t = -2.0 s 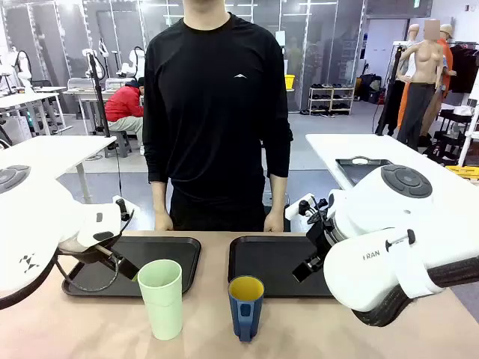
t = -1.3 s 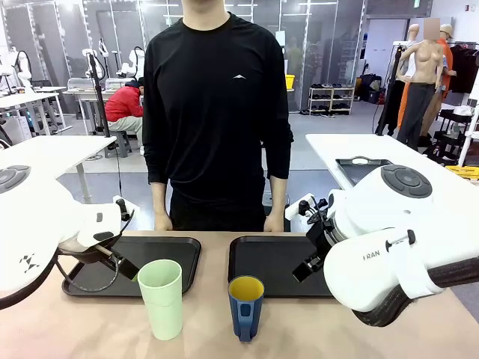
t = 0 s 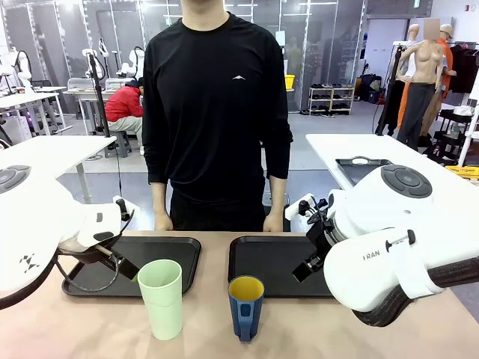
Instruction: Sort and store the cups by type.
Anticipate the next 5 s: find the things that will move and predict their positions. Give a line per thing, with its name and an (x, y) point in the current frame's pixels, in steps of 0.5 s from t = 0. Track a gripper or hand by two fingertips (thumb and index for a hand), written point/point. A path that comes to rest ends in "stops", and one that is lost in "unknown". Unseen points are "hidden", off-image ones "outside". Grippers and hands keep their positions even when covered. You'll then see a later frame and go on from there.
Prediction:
hand on the left: (171, 233)/(166, 242) (171, 233)/(166, 242) (172, 233)/(167, 242) (173, 233)/(168, 242) (173, 233)/(168, 242) (173, 233)/(168, 242) (173, 233)/(168, 243) (167, 199)/(161, 203) (151, 115)/(143, 101) (154, 113)/(143, 105) (169, 166)/(155, 179)
hand on the right: (264, 233)/(272, 242) (263, 233)/(271, 242) (264, 233)/(272, 242) (265, 233)/(273, 242) (266, 233)/(273, 242) (266, 233)/(273, 242) (266, 233)/(273, 242) (265, 233)/(273, 242) (265, 233)/(271, 241) (262, 230)/(268, 237) (258, 226)/(262, 232)
robot's left gripper: (135, 276)/(111, 260) (130, 265)/(106, 250) (129, 227)/(102, 211) (130, 219)/(103, 202) (125, 219)/(98, 201) (87, 230)/(58, 218) (75, 255)/(45, 248) stops
robot's right gripper: (325, 256)/(299, 275) (342, 243)/(316, 265) (340, 208)/(304, 229) (343, 204)/(302, 221) (344, 199)/(304, 219) (389, 207)/(349, 218) (406, 237)/(368, 242) (402, 243)/(365, 246) stops

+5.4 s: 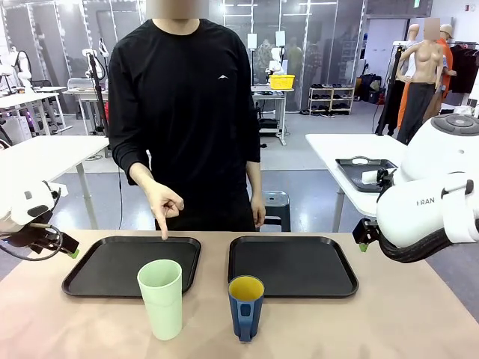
hand on the right: (254, 222)/(258, 227) (259, 226)/(264, 231) (264, 229)/(269, 235) (268, 232)/(274, 238) stops
robot's left gripper: (74, 255)/(44, 250) (73, 257)/(43, 250) (69, 277)/(55, 256) (70, 287)/(69, 258) (68, 287)/(68, 257) (91, 292)/(92, 262) (101, 309)/(109, 278) (99, 321)/(112, 288) (97, 322)/(111, 289) (104, 319)/(118, 285) (103, 324)/(121, 290)

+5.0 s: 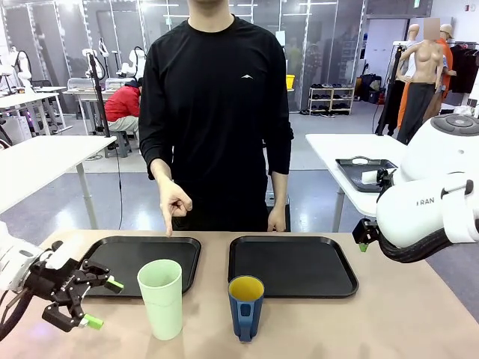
robot's left gripper: (103, 324)/(121, 290) (113, 307)/(127, 275) (115, 311)/(129, 282) (115, 311)/(129, 282) (118, 311)/(132, 282) (130, 307)/(144, 278) (139, 310)/(154, 282) (148, 313)/(163, 284) (157, 313)/(171, 284) (165, 316)/(180, 288) (173, 309)/(182, 293)

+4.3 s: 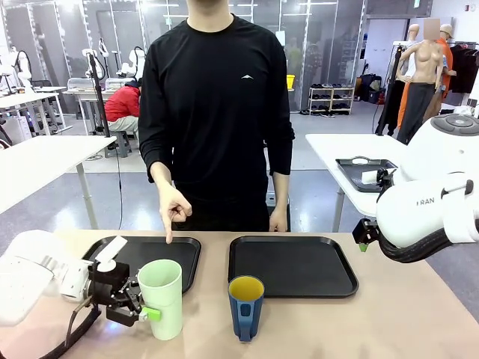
light green cup: (161, 298) (162, 298) (159, 294) (142, 279) (131, 271) (129, 271) (129, 271) (129, 271) (129, 271) (136, 267) (169, 255)
hand on the left: (189, 215)/(169, 243) (189, 215)/(169, 242) (186, 216)/(168, 241) (175, 225)/(166, 241) (169, 230)/(165, 240) (168, 230)/(164, 241) (167, 229)/(164, 239) (162, 228)/(160, 238) (156, 228)/(154, 236) (158, 228)/(155, 237) (162, 229)/(159, 238)
hand on the right: (270, 231)/(276, 237) (269, 232)/(275, 238) (268, 232)/(274, 239) (266, 232)/(272, 240) (265, 232)/(272, 241) (255, 224)/(261, 231) (245, 180)/(249, 188) (250, 166)/(261, 186) (244, 200)/(261, 226) stops
robot's left gripper: (161, 315)/(176, 287) (171, 313)/(182, 292) (172, 309)/(181, 292) (154, 296)/(169, 270) (135, 286)/(149, 260) (136, 287)/(150, 261) (136, 287)/(150, 261) (136, 287)/(150, 261) (136, 287)/(150, 261) (137, 287)/(152, 261) (177, 259)/(185, 236)

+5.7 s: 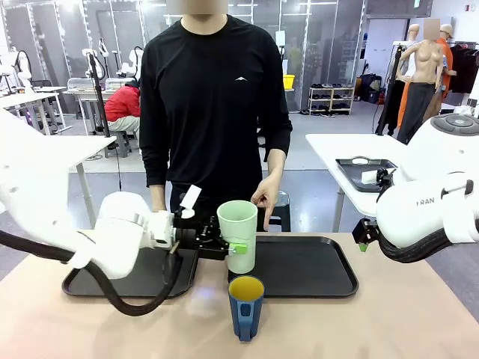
light green cup: (238, 236) (254, 236) (256, 238) (259, 240) (263, 243) (264, 244) (264, 244) (264, 245) (260, 245) stops
hand on the right: (252, 201)/(266, 229) (251, 200)/(265, 228) (251, 201)/(265, 229) (251, 202)/(266, 229) (251, 203)/(266, 230) (255, 209)/(268, 231) (260, 215)/(270, 231) (265, 222)/(273, 231) (266, 224)/(274, 231) stops
robot's left gripper: (244, 246)/(247, 226) (263, 244)/(263, 226) (265, 246)/(266, 229) (266, 249)/(266, 231) (273, 249)/(271, 231) (273, 254)/(270, 236) (271, 257)/(268, 237) (268, 258)/(265, 238) (252, 258)/(249, 238) (229, 258)/(225, 238) (208, 241)/(205, 221)

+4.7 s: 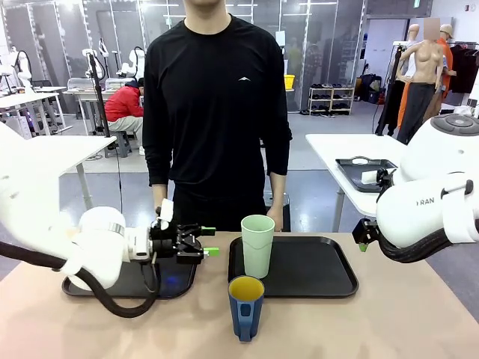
hand on the left: (171, 230)/(166, 241) (171, 230)/(166, 240) (170, 229)/(166, 240) (170, 229)/(166, 239) (169, 227)/(167, 236) (165, 226)/(162, 232) (159, 224)/(156, 231) (160, 225)/(156, 231) (165, 226)/(161, 232) stops
hand on the right: (267, 226)/(275, 233) (267, 226)/(275, 233) (255, 219)/(263, 225) (236, 207)/(242, 213) (261, 38)/(265, 36) (240, 129)/(251, 155) (224, 195)/(242, 234) (226, 198)/(243, 238) stops
robot's left gripper: (219, 251)/(215, 232) (207, 241)/(204, 222) (208, 241)/(205, 222) (205, 241)/(203, 221) (154, 247)/(153, 223) (96, 275)/(97, 250) (73, 278)/(77, 252) stops
robot's right gripper: (402, 243)/(364, 246) (402, 243)/(364, 246) (402, 243)/(364, 246) (402, 243)/(364, 246) (402, 243)/(364, 246) (402, 243)/(364, 246) (402, 243)/(364, 246) (402, 243)/(364, 246) (402, 243)/(364, 246) (408, 256)/(377, 271) (414, 259)/(388, 281)

